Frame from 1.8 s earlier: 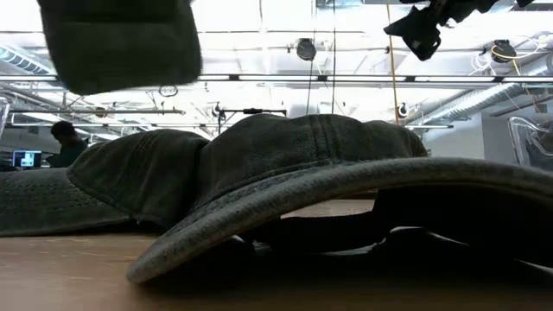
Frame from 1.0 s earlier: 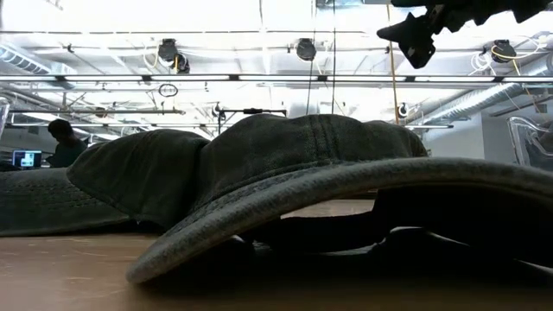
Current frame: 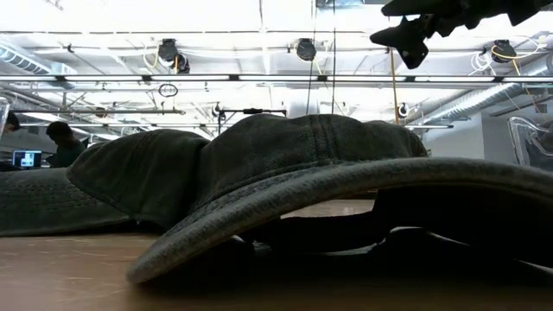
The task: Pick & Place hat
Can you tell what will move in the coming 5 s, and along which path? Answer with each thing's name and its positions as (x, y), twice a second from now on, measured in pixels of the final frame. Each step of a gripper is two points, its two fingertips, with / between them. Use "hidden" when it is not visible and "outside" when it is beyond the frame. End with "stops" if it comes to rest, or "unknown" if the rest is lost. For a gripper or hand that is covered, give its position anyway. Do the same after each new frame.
dark green baseball cap: (350, 194) (350, 194) (350, 194) (350, 194) (350, 194) (350, 194) (350, 194) (350, 194) (350, 194) (356, 194) (361, 195)
dark green baseball cap: (112, 183) (112, 183) (112, 183) (112, 183) (112, 183) (112, 183) (112, 183) (112, 183) (112, 183) (120, 184) (126, 185)
clear plastic bin: (3, 138) (3, 138) (3, 138) (3, 138) (3, 138) (3, 138) (3, 138) (3, 138) (3, 138) (8, 148) (11, 155)

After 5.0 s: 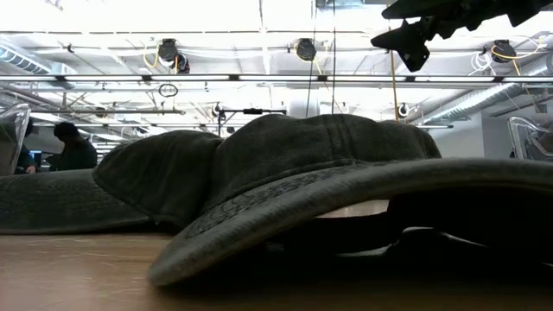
dark green baseball cap: (361, 195) (361, 195) (361, 195) (361, 195) (361, 195) (361, 195) (361, 195) (362, 171) (365, 111) (367, 50) (294, 3)
robot's left gripper: outside outside outside outside outside (168, 12)/outside (180, 31)/(190, 18) (182, 52)/(192, 42) (183, 55)/(192, 44) (190, 47)/(201, 33) (230, 32)/(241, 4)
robot's right gripper: (382, 17)/(374, 42) (382, 18)/(374, 43) (382, 17)/(374, 42) (382, 17)/(373, 41) (384, 17)/(372, 45) outside/(372, 4) (437, 97)/(395, 107) (425, 163)/(385, 160) (416, 153)/(413, 153) (377, 9)/(377, 9) outside

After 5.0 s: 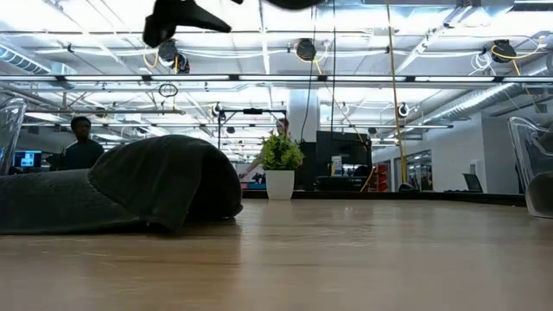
dark green baseball cap: (294, 3) hidden hidden hidden hidden (131, 3) (136, 5) hidden (197, 9) (117, 14) (48, 26)
robot's left gripper: (230, 32)/(241, 4) outside outside outside outside outside outside outside outside outside outside

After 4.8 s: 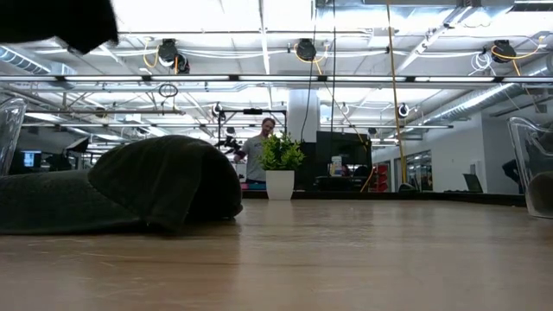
dark green baseball cap: (3, 149) (3, 149) (6, 152) (18, 164) stops
dark green baseball cap: (57, 17) (35, 39) (20, 64) (29, 86) (31, 85) (30, 88) (24, 89) (17, 90) stops
dark green baseball cap: (126, 187) (126, 187) (129, 187) (139, 188) stops
clear plastic bin: (9, 152) (9, 152) (13, 155) (28, 162) stops

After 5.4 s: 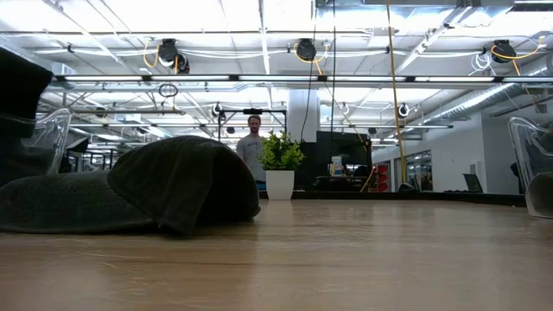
dark green baseball cap: (21, 164) (48, 175) (41, 145) (31, 175) (31, 175) (31, 175) (31, 175) (40, 177) (53, 180) (50, 180) (46, 179)
dark green baseball cap: (19, 92) (50, 105) (30, 76) (13, 97) (12, 94) (12, 93) (12, 95) (23, 103) (41, 117) (43, 119) (40, 115)
dark green baseball cap: (142, 188) (188, 188) (202, 189) (207, 189) (207, 189) (207, 189) (207, 189) (215, 189) (226, 188) stops
clear plastic bin: (29, 162) (55, 165) (49, 139) (43, 155) (43, 155) (43, 155) (43, 155) (51, 159) (60, 165) (56, 165) (53, 164)
robot's left gripper: outside outside outside outside outside outside (29, 109)/(29, 109) (63, 143)/(63, 143) (49, 130)/(49, 130) outside outside

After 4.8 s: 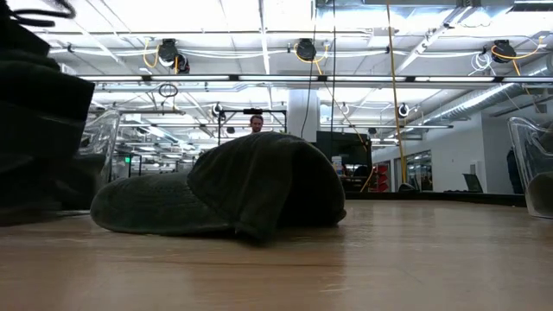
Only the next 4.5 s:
dark green baseball cap: (226, 188) (226, 188) (226, 188) (226, 188) (222, 185) (219, 181) (215, 169) (211, 158) (208, 161) (205, 181)
robot's left gripper: outside outside (94, 19)/(94, 18) outside (160, 23)/(178, 1) (163, 27)/(181, 6) stops
robot's right gripper: outside outside outside (378, 157)/(332, 123) (336, 197)/(284, 156) (282, 160)/(273, 122) (259, 165)/(243, 129) (255, 132)/(248, 89) (257, 128)/(250, 83) (293, 204)/(272, 167)

